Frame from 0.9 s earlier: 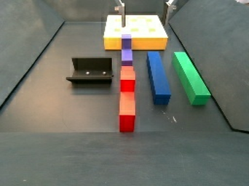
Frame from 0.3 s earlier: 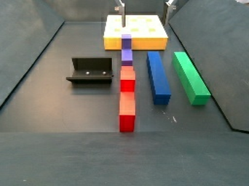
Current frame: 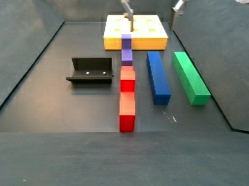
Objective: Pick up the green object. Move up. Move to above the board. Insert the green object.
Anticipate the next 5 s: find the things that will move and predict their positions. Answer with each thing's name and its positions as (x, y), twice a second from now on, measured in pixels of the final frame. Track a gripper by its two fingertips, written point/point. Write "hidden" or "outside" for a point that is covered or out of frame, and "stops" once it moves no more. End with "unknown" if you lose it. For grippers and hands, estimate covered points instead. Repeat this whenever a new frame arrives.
green rectangular block: (190, 77) (190, 77) (190, 77) (190, 77) (190, 77) (191, 77) (193, 78) (193, 78) (193, 79) (197, 70) (212, 35)
gripper: (132, 29)/(169, 28) (154, 37)/(187, 37) (168, 51)/(198, 51) (171, 65)/(199, 65) (174, 70)/(202, 69) (177, 75)/(204, 74) (184, 75)/(197, 74) (184, 74)/(197, 74) (184, 76)/(197, 75) (185, 69)/(198, 68) (198, 34)/(214, 33)

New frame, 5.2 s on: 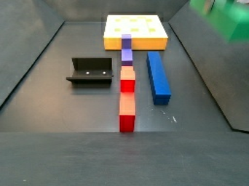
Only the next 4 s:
green rectangular block: (220, 15) hidden hidden hidden hidden hidden (137, 4) (141, 17) (143, 22)
gripper: (207, 10)/(225, 9) outside outside outside outside outside (131, 3)/(141, 2) (135, 16)/(144, 15) (136, 20)/(146, 19)

